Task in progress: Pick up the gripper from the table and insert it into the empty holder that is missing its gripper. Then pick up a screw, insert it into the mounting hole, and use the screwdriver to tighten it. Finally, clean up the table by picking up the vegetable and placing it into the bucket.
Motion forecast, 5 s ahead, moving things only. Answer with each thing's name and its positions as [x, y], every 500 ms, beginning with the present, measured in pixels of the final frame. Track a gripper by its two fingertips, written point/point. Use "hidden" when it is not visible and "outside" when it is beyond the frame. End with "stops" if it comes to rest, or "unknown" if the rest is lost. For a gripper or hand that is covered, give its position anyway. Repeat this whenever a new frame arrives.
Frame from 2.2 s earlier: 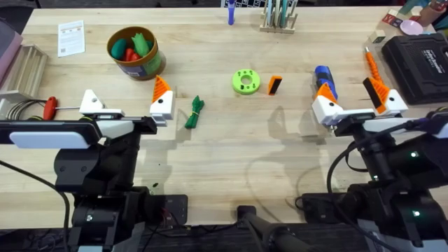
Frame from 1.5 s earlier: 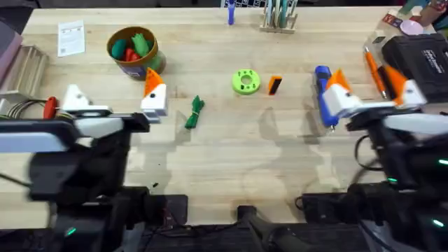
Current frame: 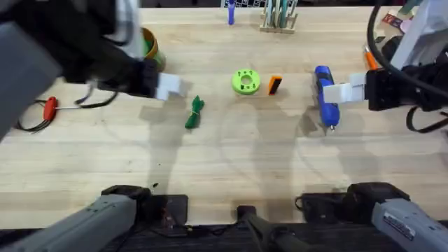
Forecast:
left gripper: [153, 62]/[174, 94] [169, 71]/[190, 105] [185, 81]/[205, 116] [188, 97]/[198, 115] [185, 89]/[198, 107] [180, 73]/[201, 98] [176, 61]/[203, 91] [176, 63]/[202, 93] [175, 49]/[205, 77] [145, 42]/[196, 63] [114, 52]/[189, 68]

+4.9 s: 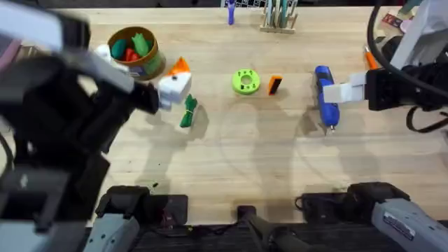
left gripper: [104, 45]/[182, 57] [152, 78]/[214, 110] [177, 98]/[227, 136] [186, 102]/[230, 150] stops
right gripper: [328, 97]/[350, 69] [328, 97]/[350, 69] [328, 97]/[350, 69] [328, 97]/[350, 69] [328, 97]/[350, 69] [328, 97]/[350, 69] [326, 92]/[349, 68] [312, 78]/[336, 68] [289, 73]/[318, 68] [272, 73]/[306, 72] [261, 77]/[297, 79]

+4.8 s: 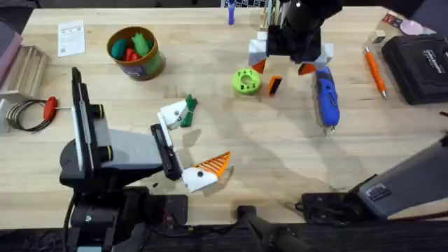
orange gripper finger with black pad: [274, 85] [274, 85] [274, 85] [275, 77] [275, 68] [276, 60] [247, 55] [223, 108] [215, 113] [206, 118] [199, 122]
right gripper: [262, 74]/[299, 74] [260, 82]/[293, 86] [265, 83]/[289, 87] [267, 74]/[287, 79] [270, 65]/[284, 71] [272, 56]/[281, 62] [245, 54]/[252, 62] [228, 107]/[233, 113] [220, 111]/[226, 117] [213, 114]/[218, 121] [206, 117]/[212, 124]

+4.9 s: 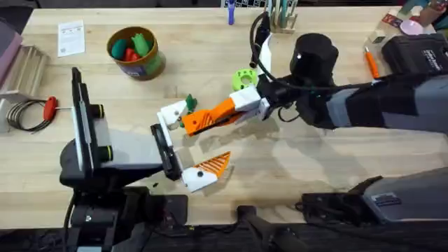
orange gripper finger with black pad: [199, 122] [198, 121] [196, 121] [194, 119] [191, 116] [187, 113] [183, 111] [185, 112] [188, 114] stops
left gripper: [186, 102]/[230, 151] [186, 102]/[230, 151] [186, 101]/[230, 150] [184, 100]/[229, 148] [182, 98]/[228, 146] [181, 98]/[228, 145] [179, 97]/[227, 143] [202, 106]/[228, 146] [211, 111]/[229, 149] stops
right gripper: [206, 117]/[212, 124] [204, 116]/[210, 123] [203, 115]/[209, 123] [201, 113]/[207, 121] [197, 108]/[204, 118] [193, 106]/[199, 115] [186, 103]/[193, 113] [180, 98]/[193, 109] [192, 82]/[202, 98] [223, 67]/[246, 79] [238, 67]/[270, 72]

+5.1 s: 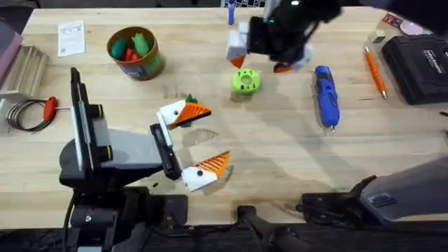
small black screw: [242, 87] [242, 87] [242, 87] [242, 87] [242, 87] [242, 87] [240, 86] [244, 74] [244, 51] [223, 67] hidden
right gripper: [239, 68]/[274, 71] [233, 79]/[261, 82] [231, 84]/[253, 87] [233, 86]/[249, 88] [237, 87]/[246, 89] [238, 87]/[244, 89] [238, 87]/[242, 88] [242, 73]/[246, 73] [242, 49]/[247, 50] [221, 64]/[225, 65] [178, 94]/[182, 96]

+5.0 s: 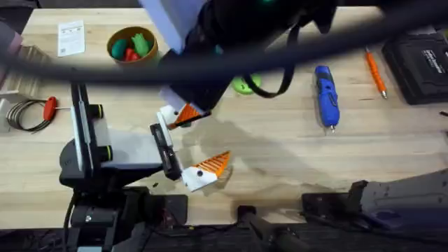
right gripper: [178, 94]/[182, 96] [177, 99]/[181, 101] [175, 103]/[179, 105] [174, 107]/[178, 109] stops

